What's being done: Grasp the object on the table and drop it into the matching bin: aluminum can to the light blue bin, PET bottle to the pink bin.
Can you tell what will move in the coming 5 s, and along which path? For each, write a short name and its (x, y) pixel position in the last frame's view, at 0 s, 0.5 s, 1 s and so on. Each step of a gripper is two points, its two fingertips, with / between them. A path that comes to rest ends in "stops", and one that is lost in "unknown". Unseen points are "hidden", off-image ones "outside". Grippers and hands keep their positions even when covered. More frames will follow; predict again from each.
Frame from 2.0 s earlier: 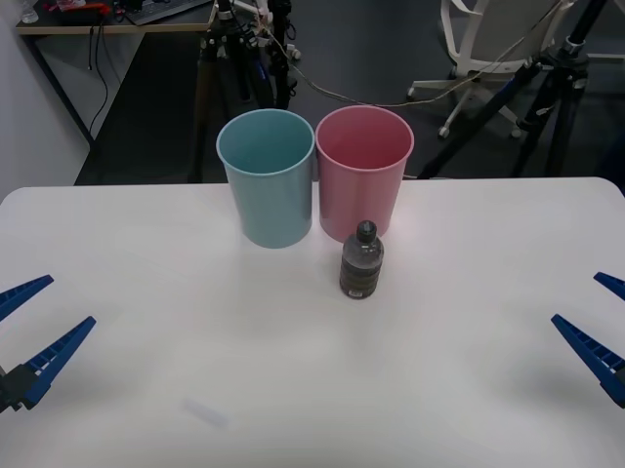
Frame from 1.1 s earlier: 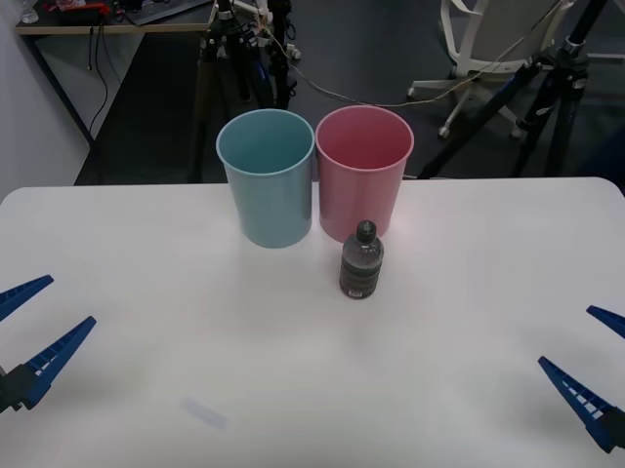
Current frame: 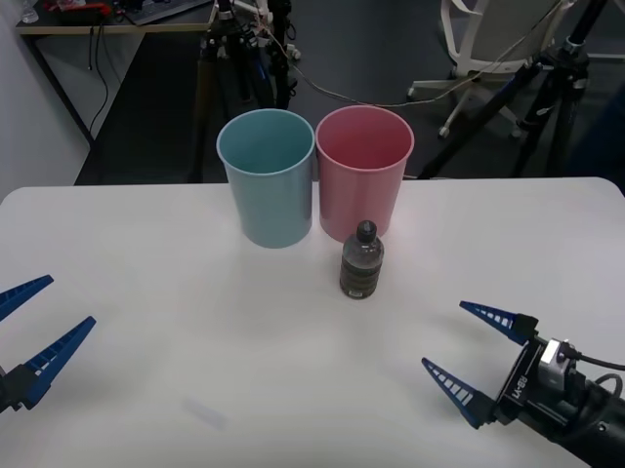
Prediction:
PET bottle with black cap: (361, 262) (361, 262) (361, 262) (361, 262) (361, 262) (362, 262) (362, 263) (363, 263) (381, 272) (425, 286) (464, 281)
robot's right gripper: (430, 362)/(464, 310) (391, 332)/(425, 288) (370, 309)/(404, 270) (356, 288)/(393, 252) (345, 276)/(385, 244) (333, 269)/(374, 239) (326, 266)/(368, 237) (342, 256)/(356, 246) (359, 260)/(371, 251) (405, 285)/(418, 275) (445, 276)/(457, 265)

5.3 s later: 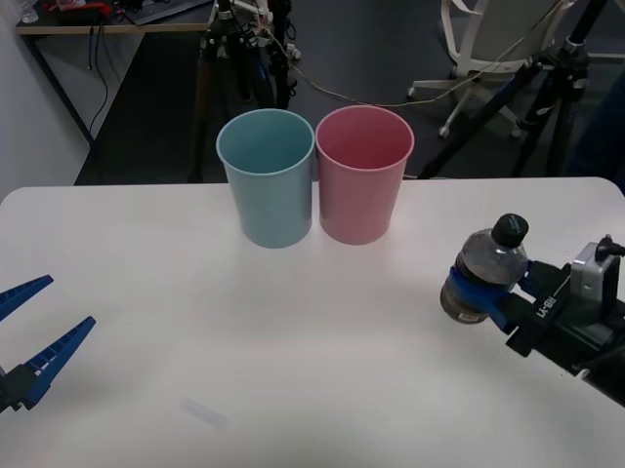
PET bottle with black cap: (482, 272) (492, 208) (483, 142) (427, 83) (384, 56) (366, 62) (352, 67) (354, 91) (362, 154) (357, 179) (356, 191)
robot's right gripper: (457, 266)/(469, 254) (468, 218)/(480, 204) (451, 138)/(464, 127) (395, 80)/(408, 71) (358, 58)/(372, 51) (339, 64)/(352, 58) (331, 68)/(344, 62) (321, 70)/(353, 55) (314, 71)/(361, 49) (317, 67)/(364, 45) (331, 70)/(378, 47)

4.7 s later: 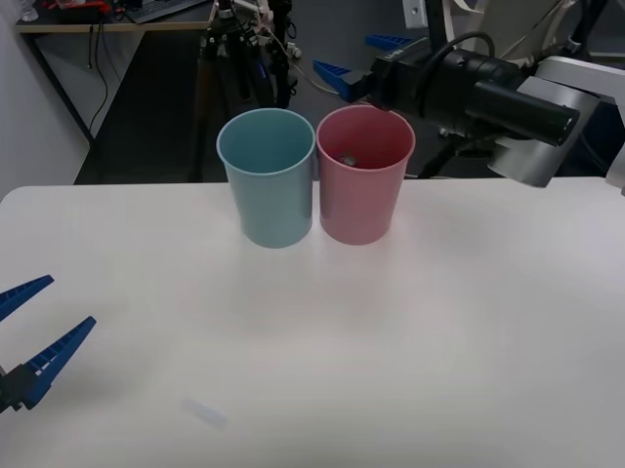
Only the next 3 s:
robot's right gripper: (320, 67)/(367, 45) (349, 71)/(396, 47) (405, 76)/(454, 50) (451, 117)/(498, 93) (471, 176)/(512, 152) (483, 244)/(523, 209) (489, 301)/(533, 260)

